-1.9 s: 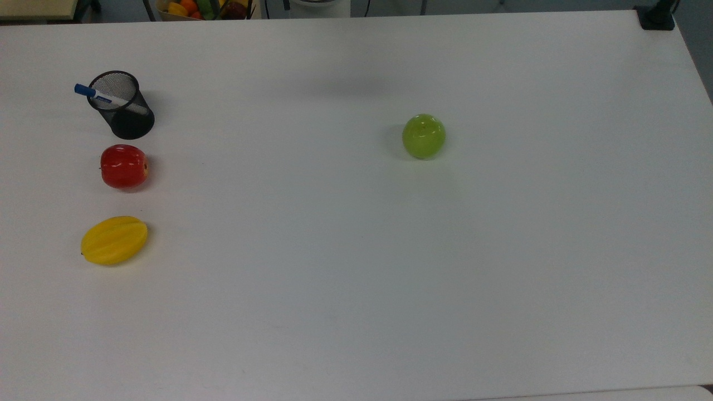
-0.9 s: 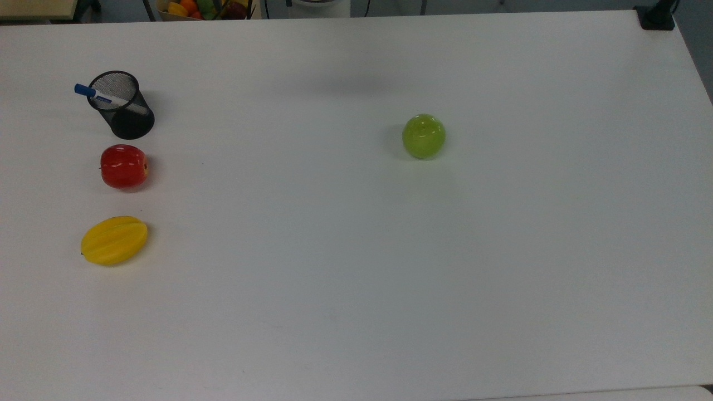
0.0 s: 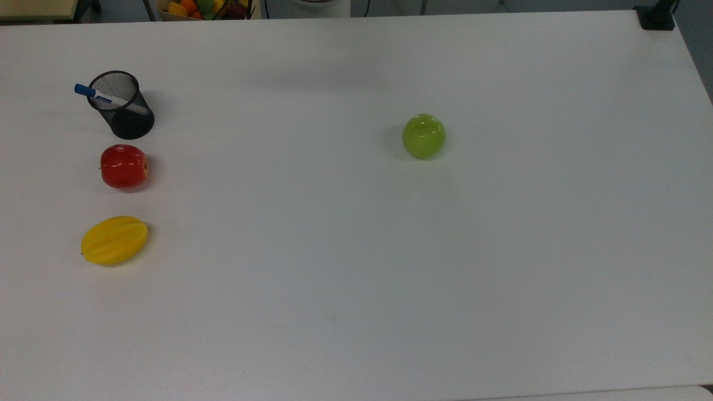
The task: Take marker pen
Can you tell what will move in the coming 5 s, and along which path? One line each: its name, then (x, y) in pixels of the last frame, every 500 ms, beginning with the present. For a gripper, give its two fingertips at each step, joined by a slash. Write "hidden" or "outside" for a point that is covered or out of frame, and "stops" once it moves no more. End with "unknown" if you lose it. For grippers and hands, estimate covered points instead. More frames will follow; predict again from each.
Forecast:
blue and white marker pen: (111, 100) (111, 100) (111, 100) (111, 100) (111, 100) (111, 100) (110, 98) (110, 91) (109, 90) (91, 74) (87, 62)
black mesh pen holder: (121, 105) (121, 105) (121, 105) (121, 105) (121, 105) (121, 105) (121, 103) (121, 95) (119, 90) stops
gripper: outside/(231, 1) outside/(145, 21) (65, 35)/(95, 68) (83, 73)/(99, 96) (84, 78)/(93, 94) (78, 72)/(87, 88) (79, 74)/(88, 89) (82, 79)/(86, 86) (81, 79)/(85, 86) (59, 64)/(63, 70) (31, 32)/(35, 38)

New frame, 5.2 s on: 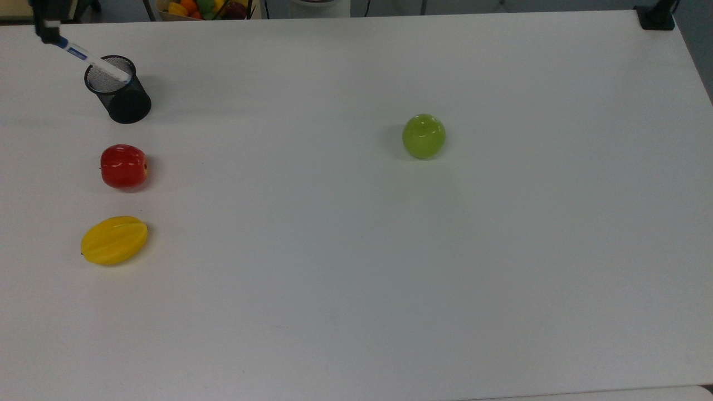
blue and white marker pen: (89, 59) (210, 96) (299, 131) (337, 144) (354, 157) (358, 163) (351, 168) stops
gripper: (47, 37)/(52, 43) (181, 86)/(189, 91) (281, 132)/(291, 135) (330, 158)/(340, 158) (352, 181)/(361, 180) (362, 188)/(372, 187) (345, 189)/(390, 183) (334, 147)/(386, 142) (300, 49)/(358, 48) outside (254, 4)/(316, 1)

